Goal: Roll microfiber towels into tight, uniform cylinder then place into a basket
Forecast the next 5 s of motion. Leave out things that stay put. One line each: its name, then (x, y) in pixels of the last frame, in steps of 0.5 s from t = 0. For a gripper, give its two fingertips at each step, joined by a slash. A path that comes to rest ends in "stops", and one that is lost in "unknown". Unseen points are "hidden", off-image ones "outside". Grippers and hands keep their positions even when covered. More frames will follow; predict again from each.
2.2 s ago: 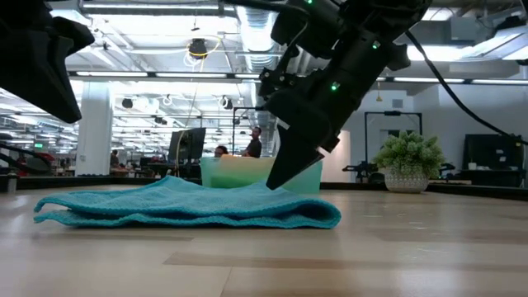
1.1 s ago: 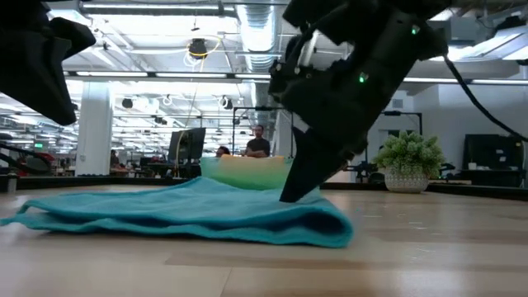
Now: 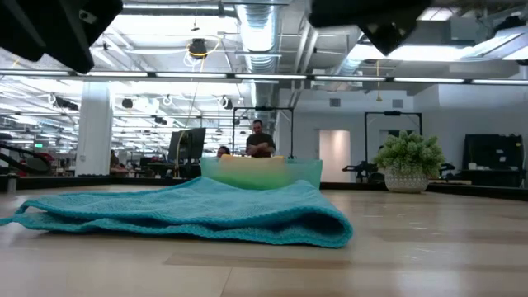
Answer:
teal microfiber towel: (190, 213) (190, 213) (190, 213) (190, 213) (190, 213) (191, 212) (198, 191) (213, 121) (241, 147) (242, 174) (249, 192)
robot's left gripper: (101, 67)/(63, 56) outside (80, 94)/(19, 103) (81, 195)/(21, 220) (98, 207)/(52, 231) (76, 227)/(69, 230) (59, 186)/(57, 187) (27, 23)/(26, 23) (149, 39)/(149, 39) (201, 95)/(201, 95) (202, 141)/(202, 141)
robot's right gripper: (317, 16)/(313, 29) outside outside/(285, 8) (311, 134)/(285, 131) (314, 242)/(294, 218) (317, 247)/(306, 232) (307, 185)/(304, 185) outside (338, 53)/(338, 54) (341, 133)/(341, 133) (347, 155)/(348, 155)

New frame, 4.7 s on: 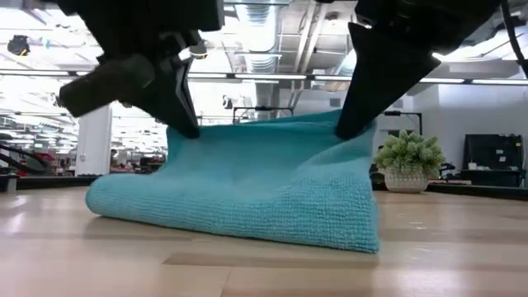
teal microfiber towel: (245, 186) (252, 196) (252, 202) (252, 207) (252, 207) (252, 208) (255, 208) (244, 209) (230, 201) (233, 185) (232, 178)
robot's left gripper: (195, 132)/(195, 132) (202, 143)/(201, 145) (199, 141)/(191, 156) (173, 123)/(155, 141) (161, 157)/(129, 182) (154, 194)/(123, 219) (130, 216)/(115, 227) (65, 220)/(64, 221) outside (57, 185)/(56, 185) (75, 159)/(74, 159)
robot's right gripper: (342, 136)/(342, 136) (354, 166)/(355, 165) (355, 169)/(361, 161) (365, 113)/(366, 110) (378, 131)/(365, 128) (353, 183)/(338, 167) (369, 257)/(356, 231) (377, 246)/(375, 242) (402, 189)/(400, 189) (395, 146)/(394, 146) (392, 164)/(392, 164)

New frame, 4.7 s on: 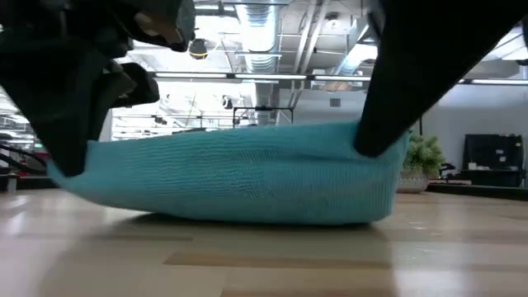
teal microfiber towel: (237, 177) (229, 179) (222, 180) (214, 181) (222, 178) (230, 175) (243, 174) (256, 177) (265, 188) (270, 195) (284, 198)
robot's left gripper: (71, 173)/(71, 173) (78, 159)/(77, 159) (73, 184)/(72, 184) outside outside (17, 166)/(16, 166) (100, 182)/(100, 182) (115, 185)/(115, 185) (131, 181)/(131, 181) (138, 182)/(138, 182) (154, 184)/(151, 183)
robot's right gripper: (384, 151)/(384, 151) (403, 171)/(403, 171) (405, 169)/(404, 169) (458, 149)/(454, 152) (519, 190)/(513, 191) (448, 112)/(445, 114) (420, 151)/(418, 152) (371, 105)/(369, 108) (391, 174)/(389, 176) (396, 205)/(396, 207) (398, 209)/(399, 212)

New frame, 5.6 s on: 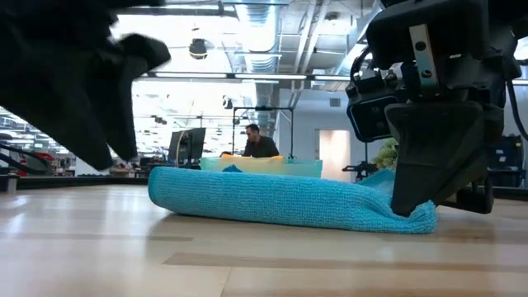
teal microfiber towel: (287, 200) (290, 200) (302, 201) (304, 198) (306, 195) (307, 193) (307, 193) (307, 194) (305, 196) (303, 199) (302, 202)
robot's left gripper: (140, 157)/(122, 164) (190, 174)/(173, 185) (216, 181)/(206, 191) (202, 216)/(191, 223) (194, 224)/(182, 231) (193, 225)/(182, 232) (193, 225)/(183, 231) (194, 226)/(187, 230) stops
robot's right gripper: (395, 208)/(396, 210) (399, 207)/(399, 210) (403, 210)/(404, 212) (407, 208)/(410, 216) (389, 120)/(389, 131) (403, 109)/(403, 119) (398, 11)/(369, 50) (435, 81)/(382, 105) (422, 126)/(382, 145) (392, 154)/(371, 167) (396, 190)/(387, 196)

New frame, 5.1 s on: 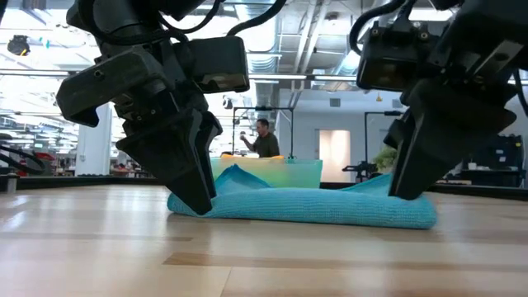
robot's left gripper: (198, 224)/(191, 229) (201, 222)/(195, 227) (203, 214)/(191, 221) (210, 137)/(193, 145) (229, 187)/(215, 207) (227, 186)/(215, 208) (210, 161)/(195, 178) (184, 161)/(168, 179) (214, 138)/(196, 154) (215, 188)/(196, 209) (213, 216)/(200, 231)
robot's right gripper: (399, 193)/(389, 199) (401, 195)/(392, 201) (404, 225)/(397, 229) (406, 228)/(399, 231) (407, 227)/(399, 231) (407, 227)/(400, 231) (407, 227)/(400, 231) (408, 228)/(400, 231) (408, 227)/(400, 231) stops

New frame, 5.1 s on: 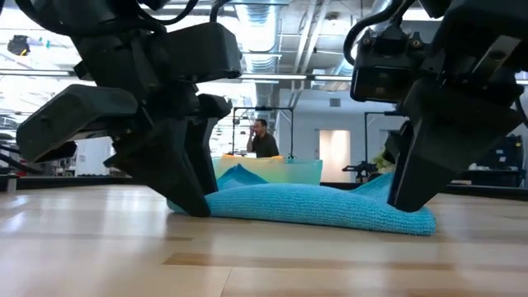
teal microfiber towel: (301, 203) (305, 204) (293, 202) (277, 201) (264, 200) (258, 201) (246, 202) (234, 203) (222, 202) (213, 201) (216, 202)
robot's left gripper: (211, 220)/(202, 230) (202, 230)/(202, 231) (179, 231)/(179, 231) (158, 228)/(157, 228) (150, 221)/(150, 220) (149, 219)/(149, 218) (145, 218)/(145, 218) (140, 218)/(139, 218) (133, 218)/(133, 217) (128, 218)/(124, 215) (140, 215)/(118, 201)
robot's right gripper: (411, 221)/(398, 228) (422, 193)/(397, 207) (421, 50)/(388, 84) (478, 46)/(408, 79) (439, 147)/(363, 139) (443, 225)/(366, 201) (410, 221)/(352, 204) (379, 223)/(343, 208) (350, 233)/(342, 228) (342, 236)/(340, 235) (359, 235)/(358, 236)

